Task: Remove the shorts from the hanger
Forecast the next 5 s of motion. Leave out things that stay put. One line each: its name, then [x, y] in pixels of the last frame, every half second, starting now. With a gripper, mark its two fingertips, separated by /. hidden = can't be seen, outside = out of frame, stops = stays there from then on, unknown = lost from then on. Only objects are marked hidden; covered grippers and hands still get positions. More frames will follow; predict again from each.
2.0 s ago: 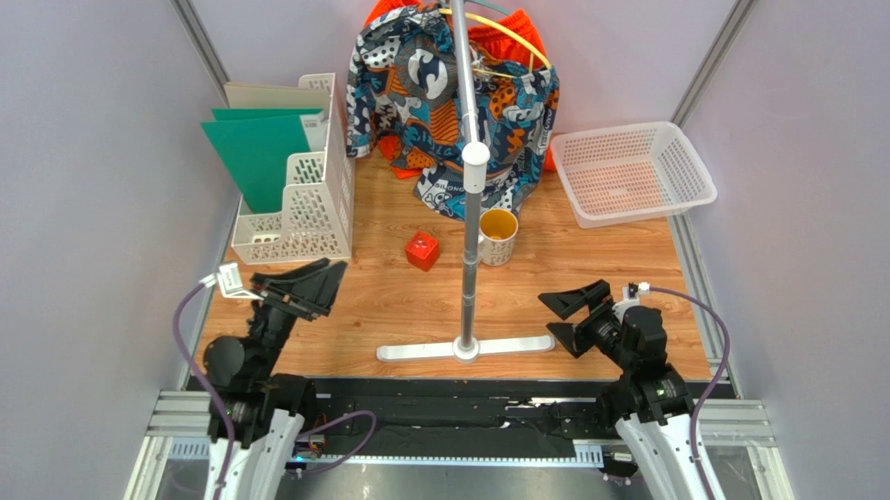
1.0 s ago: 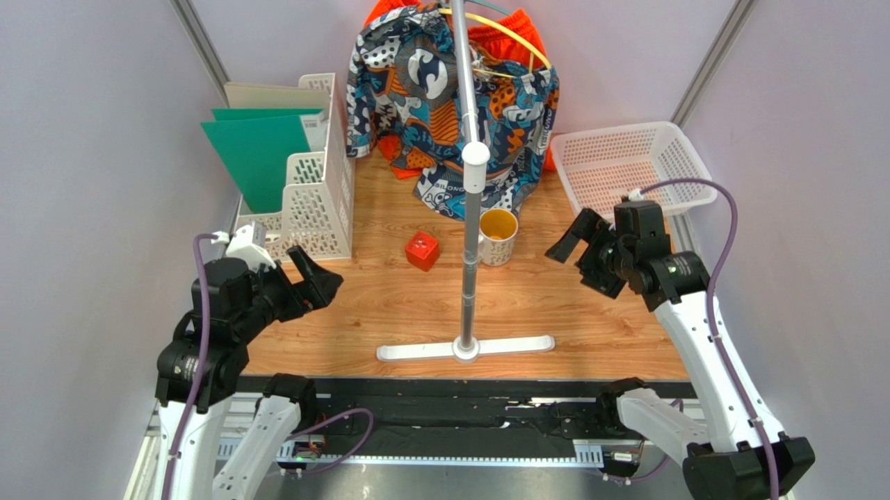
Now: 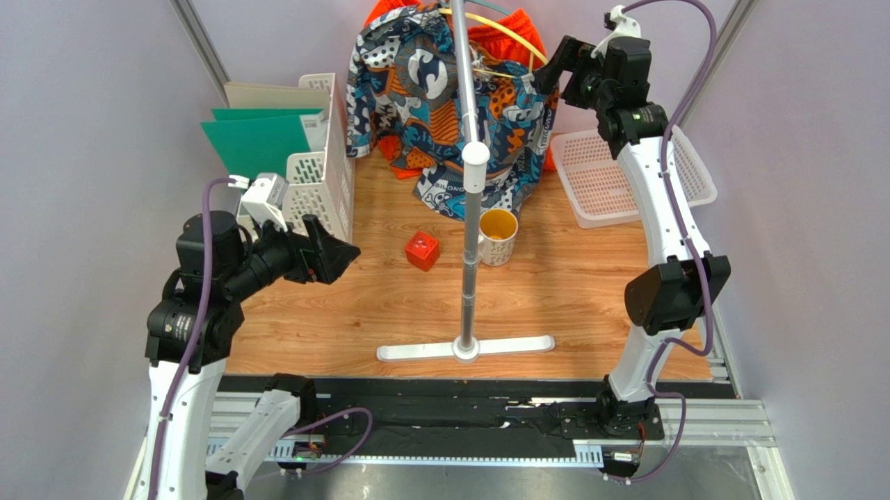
blue and orange patterned shorts: [453, 108] [453, 108] [448, 107] [446, 107] [449, 108] [453, 111] [489, 158] [492, 166] stops
yellow hanger: [459, 39] [459, 39] [454, 39] [456, 32] [459, 32] [452, 31] [465, 99] [466, 114] stops
robot's left gripper: [323, 243]/[358, 247] [321, 232]/[358, 242] [322, 228]/[360, 240] [323, 229]/[360, 240] [326, 229]/[363, 241] [328, 219]/[364, 231] [329, 186]/[364, 197] [364, 152]/[390, 145] [404, 148]/[424, 134] [422, 117]/[437, 105] [432, 107]/[432, 107]
robot's right gripper: [538, 76]/[574, 87] [523, 67]/[554, 65] [519, 74]/[536, 71] [512, 74]/[515, 72] [513, 67]/[516, 66] [504, 54]/[507, 52] [486, 62]/[488, 61] [484, 67]/[487, 66] [484, 69]/[486, 68] stops

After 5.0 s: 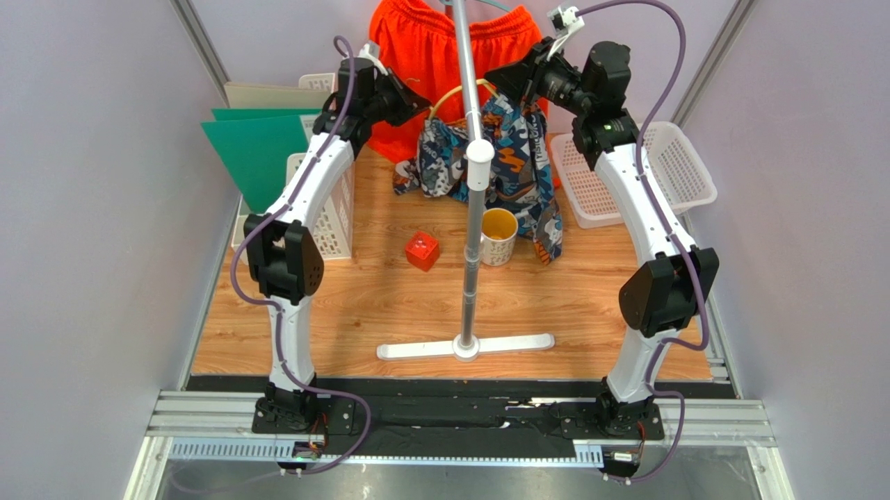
blue and orange patterned shorts: [491, 165] [470, 157] [452, 157] [445, 141] [443, 146] [443, 142] [448, 144] [448, 151] [444, 171] [442, 176] [443, 180]
yellow hanger: [469, 111] [444, 92] [430, 89] [424, 70] [424, 75] [424, 70] [415, 49] [414, 51] [413, 74] [410, 73] [397, 119]
robot's left gripper: [429, 103]/[429, 103] [394, 75]/[394, 75] [377, 73]/[377, 73] [375, 39]/[375, 39] [378, 47]/[378, 47] [378, 44]/[378, 44] [368, 41]/[368, 41] [369, 37]/[369, 37] [370, 58]/[370, 58] [359, 57]/[359, 57] [322, 33]/[322, 33]
robot's right gripper: [486, 75]/[489, 73] [481, 77]/[483, 76] [468, 78]/[470, 77] [468, 89]/[492, 84] [493, 105]/[511, 101] [499, 99]/[499, 99] [522, 98]/[522, 98] [505, 97]/[505, 97] [479, 111]/[479, 111] [456, 116]/[456, 116] [449, 115]/[449, 115]

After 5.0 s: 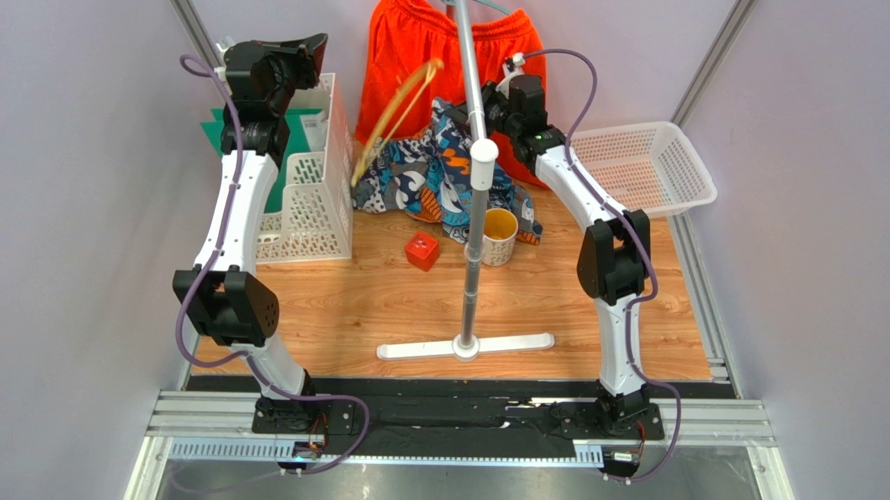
blue and orange patterned shorts: [442, 179] [448, 190] [448, 203] stops
yellow hanger: [395, 117] [424, 166] [445, 182] [445, 182] [445, 182] [445, 182] [444, 183] [441, 185] [438, 181] [444, 173] [442, 161]
robot's left gripper: [323, 35]/[323, 35] [337, 31]/[337, 31] [385, 118]/[386, 117] [366, 179]/[368, 179] [360, 210]/[360, 210] [358, 218]/[358, 218] [355, 218]/[355, 218] [356, 223]/[356, 223] [352, 232]/[352, 232] [363, 240]/[363, 240] [359, 235]/[359, 235]
robot's right gripper: [448, 114]/[448, 114] [468, 120]/[473, 124] [493, 145]/[516, 156] [505, 161]/[520, 175] [503, 175]/[514, 179] [504, 177]/[512, 178] [504, 193]/[509, 193] [499, 192]/[502, 193] [500, 193]/[500, 193] [507, 175]/[507, 175] [502, 156]/[502, 156]

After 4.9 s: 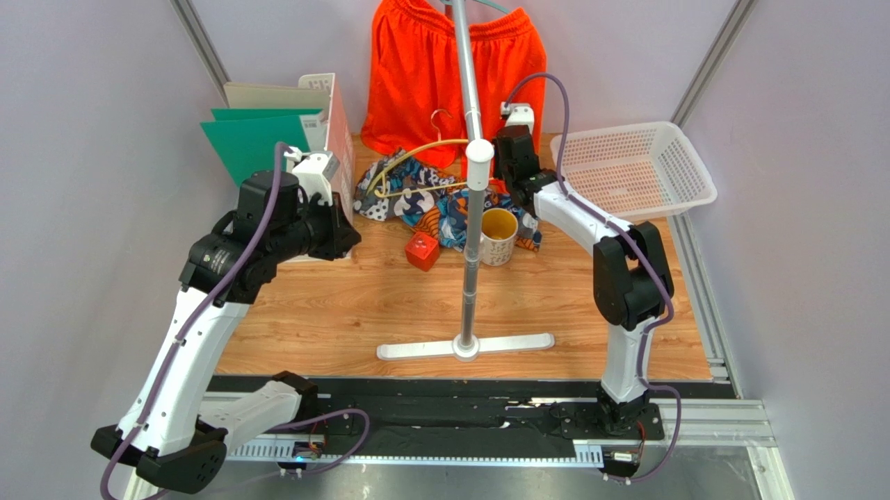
yellow hanger: [444, 164] [434, 143] [435, 143] [437, 94] [436, 65] [440, 35] [451, 46] [461, 71] [463, 98] [438, 92] [454, 80]
robot's left gripper: [359, 237]/[359, 237] [356, 231]/[361, 232] [357, 234]/[373, 236] [348, 232]/[372, 236] [348, 233]/[374, 238] [349, 232]/[375, 238] [349, 232]/[375, 239] [361, 240]/[385, 244] [366, 254]/[387, 250] [372, 263]/[393, 256] [362, 260]/[387, 263]
robot's right gripper: [504, 160]/[504, 160] [502, 143]/[502, 143] [506, 140]/[506, 140] [513, 87]/[513, 87] [519, 62]/[519, 62] [531, 36]/[531, 36] [531, 65]/[543, 65] [527, 79]/[568, 88] [528, 107]/[569, 117] [495, 113]/[529, 118] [499, 126]/[531, 137]

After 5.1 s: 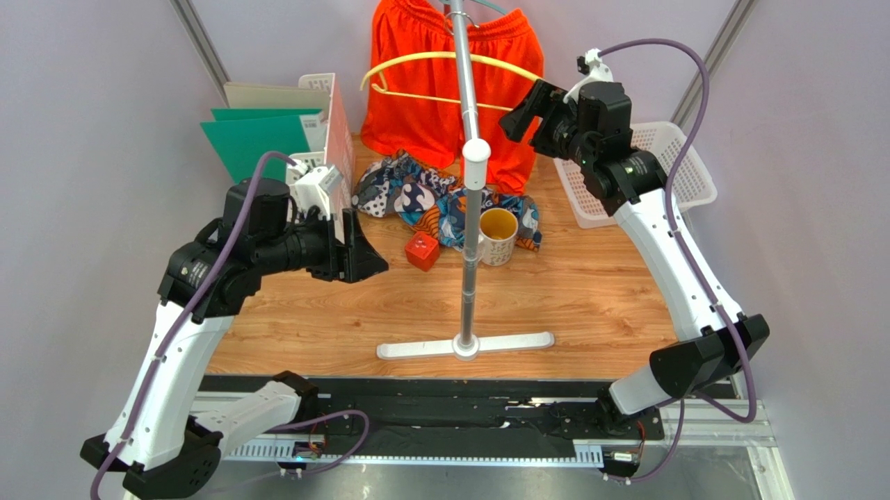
blue and orange patterned shorts: [444, 203] [444, 203] [444, 203] [444, 203] [443, 202] [443, 201] [445, 200] [450, 197] [453, 195] [476, 186] [501, 173]
yellow hanger: [456, 78] [447, 85] [461, 85] [452, 87] [452, 84] [463, 84] [492, 86] [464, 86] [471, 83] [456, 80] [455, 84]
robot's left gripper: [361, 261]/[387, 265] [365, 252]/[391, 256] [359, 245]/[386, 251] [356, 245]/[384, 252] [350, 248]/[376, 254] [340, 251]/[363, 256] [335, 252]/[358, 256] [330, 253]/[354, 258] [330, 255]/[353, 259] [329, 254]/[355, 259] [333, 252]/[366, 259]
robot's right gripper: [500, 122]/[533, 134] [488, 158]/[519, 163] [470, 181]/[500, 177] [449, 197]/[480, 187] [443, 212]/[472, 199] [455, 200]/[457, 199] [467, 197]/[467, 197] [469, 183]/[469, 183] [475, 176]/[475, 176] [497, 161]/[497, 161] [521, 141]/[521, 141]

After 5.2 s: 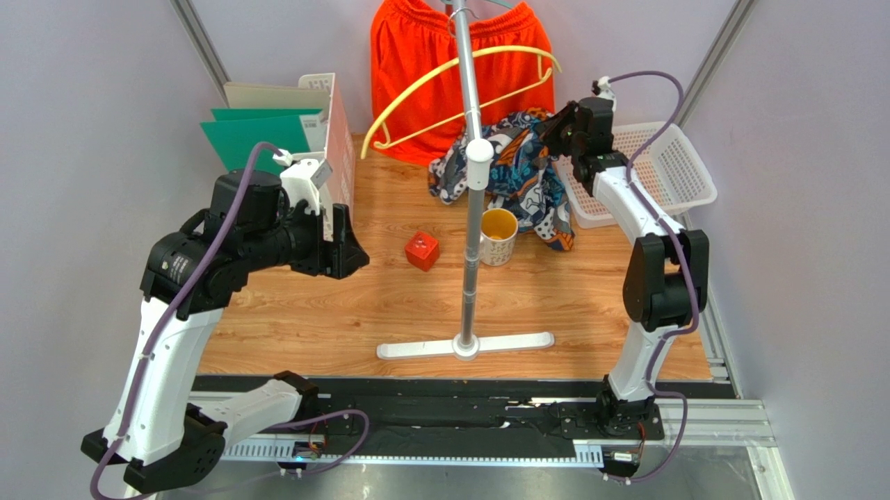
blue and orange patterned shorts: [510, 168] [541, 132] [579, 107] [610, 118] [623, 143] [641, 157] [634, 166] [622, 171] stops
robot's left gripper: [334, 252]/[367, 259] [335, 252]/[368, 259] [331, 254]/[365, 261] [331, 254]/[365, 261] [334, 253]/[367, 261] [335, 250]/[369, 257] [339, 249]/[372, 255] [330, 252]/[364, 257] [331, 238]/[365, 245] [341, 225]/[373, 234] [342, 231]/[372, 239]
robot's right gripper: [537, 128]/[537, 128] [564, 84]/[564, 84] [629, 31]/[629, 31] [660, 57]/[660, 57] [673, 90]/[673, 90] [700, 104]/[700, 104] [667, 109]/[667, 109] [603, 149]/[612, 155] [599, 142]/[629, 165] [592, 38]/[615, 63] [515, 52]/[528, 42]

